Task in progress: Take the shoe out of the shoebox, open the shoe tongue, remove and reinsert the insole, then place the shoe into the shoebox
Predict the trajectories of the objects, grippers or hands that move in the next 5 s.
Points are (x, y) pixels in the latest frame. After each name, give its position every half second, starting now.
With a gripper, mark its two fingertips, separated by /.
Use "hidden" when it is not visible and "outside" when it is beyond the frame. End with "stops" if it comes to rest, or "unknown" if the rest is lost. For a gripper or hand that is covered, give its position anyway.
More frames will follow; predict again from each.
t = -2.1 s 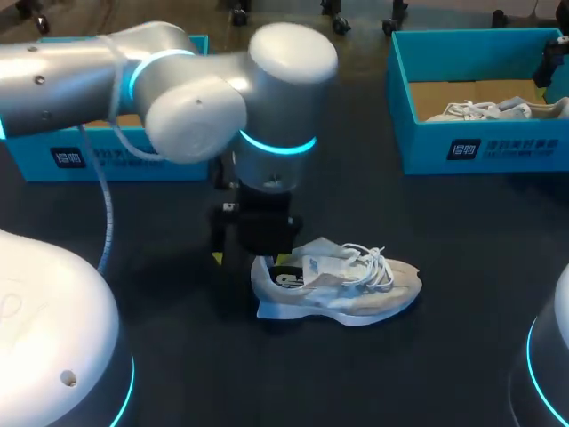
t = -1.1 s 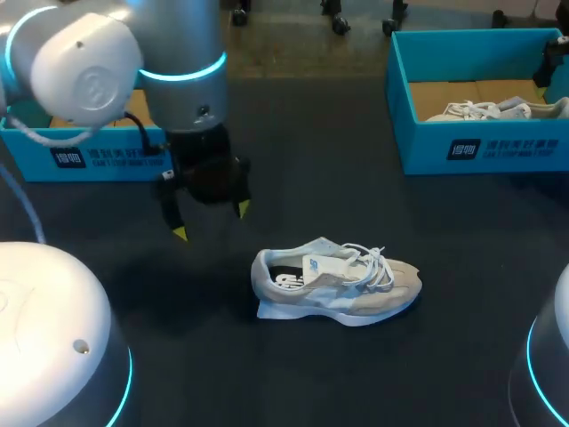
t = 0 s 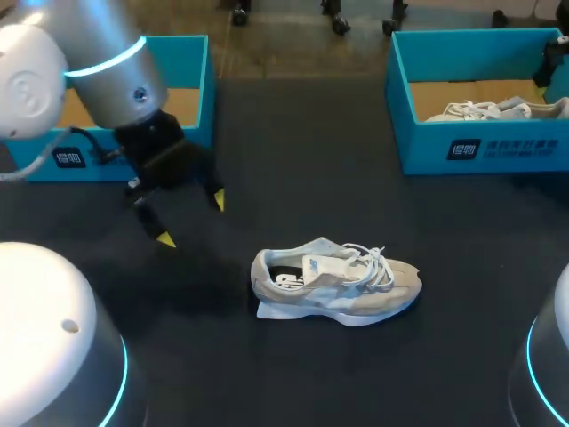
robot's left gripper: (215, 211)/(174, 244) (197, 216)/(164, 253) (187, 216)/(163, 257) (171, 227)/(158, 269) (173, 241)/(165, 283) (173, 241)/(165, 283) (177, 239)/(170, 281) (220, 254)/(216, 295) (249, 265)/(246, 304) (268, 275)/(267, 314) (277, 274)/(277, 314)

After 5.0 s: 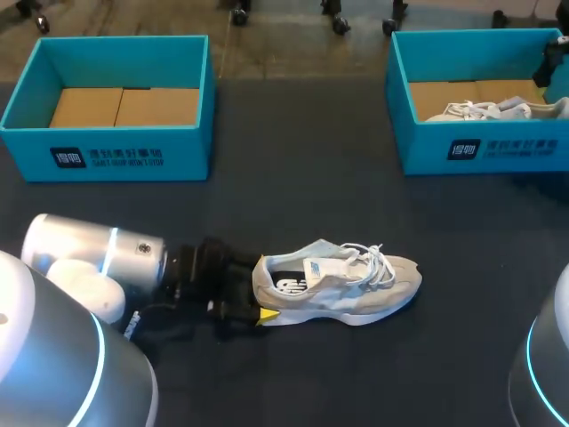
white and beige sneaker: (335, 285) (337, 284) (337, 284) (332, 282) (326, 280) (321, 278) stops
black insole with white logo: (335, 288) (337, 286) (337, 286) (332, 285) (327, 283) (322, 282) stops
robot's left gripper: (277, 274)/(277, 314) (277, 263)/(278, 303) (279, 268)/(279, 308) (283, 270)/(283, 306) (278, 267)/(278, 302) (266, 267)/(267, 303) stops
robot's right gripper: (539, 97)/outside (539, 97)/outside (539, 97)/outside (539, 97)/outside (539, 97)/outside (539, 97)/outside (539, 97)/outside (538, 97)/outside (501, 110)/(548, 108) (450, 135)/(498, 135) (407, 166)/(456, 168)

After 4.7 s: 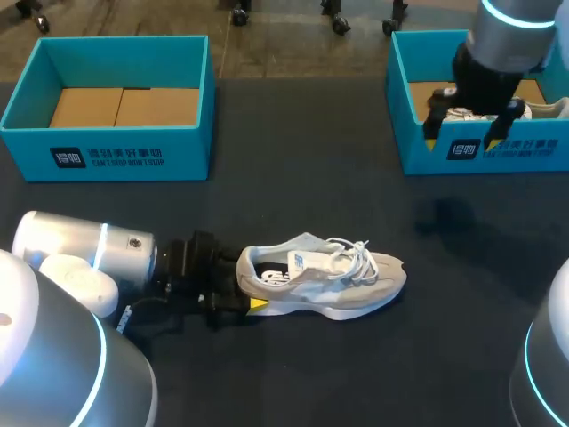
robot's right gripper: (433, 148)/(482, 148) (386, 178)/(435, 182) (341, 200)/(392, 201) (320, 212)/(370, 207) (317, 211)/(366, 204) (299, 238)/(350, 232) (280, 256)/(331, 249) (283, 267)/(330, 259) (288, 275)/(333, 264) (309, 271)/(340, 261) (326, 259)/(328, 259)

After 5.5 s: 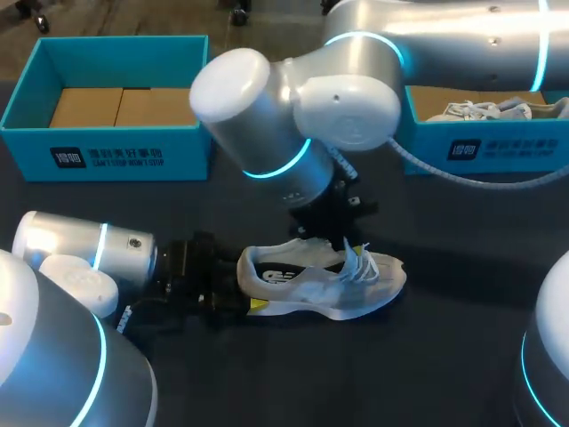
robot's right gripper: (356, 254)/(358, 253) (374, 258)/(380, 257) (380, 272)/(401, 269) (384, 275)/(419, 271) (377, 247)/(421, 236) (341, 219)/(385, 196) (296, 202)/(334, 165) (273, 213)/(286, 184) (277, 227)/(277, 226) (287, 248)/(287, 248) (290, 268)/(290, 268)

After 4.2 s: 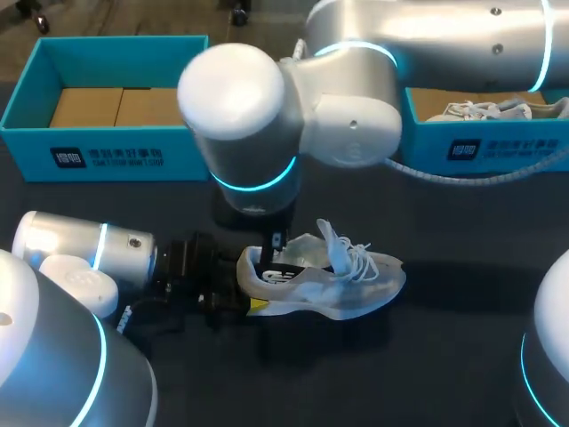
black insole with white logo: (321, 282) (321, 282) (321, 282) (321, 282) (321, 282) (321, 282) (321, 282) (321, 282) (321, 282) (320, 277) (311, 266)
robot's right gripper: (281, 240)/(281, 240) (287, 247)/(287, 247) (292, 272)/(292, 272) (301, 271)/(301, 271) (299, 263)/(299, 263) (301, 274)/(301, 274) (297, 279)/(298, 258) (294, 287)/(295, 275) (300, 284)/(300, 284) (309, 265)/(309, 265) (301, 245)/(301, 244)

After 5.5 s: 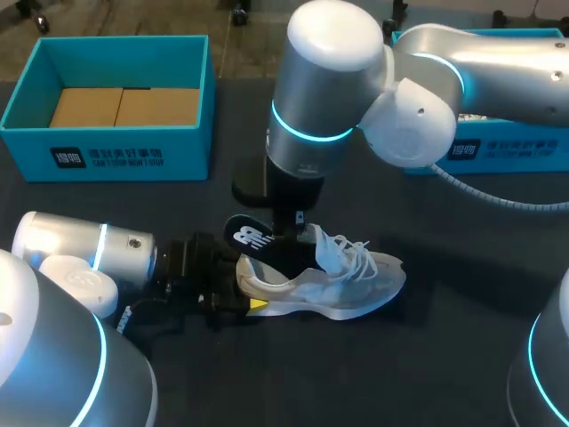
black insole with white logo: (293, 259) (290, 258) (287, 257) (287, 257) (287, 257) (285, 253) (273, 233) (261, 214) (248, 190) (234, 160) (238, 137)
robot's right gripper: (279, 237)/(279, 237) (269, 244)/(270, 229) (281, 245)/(282, 219) (277, 251)/(276, 233) (275, 255)/(272, 244) (264, 256)/(262, 249) (247, 237)/(247, 237) (222, 189)/(222, 188) (224, 186)/(224, 185) (208, 146)/(208, 145) (209, 107)/(209, 106)

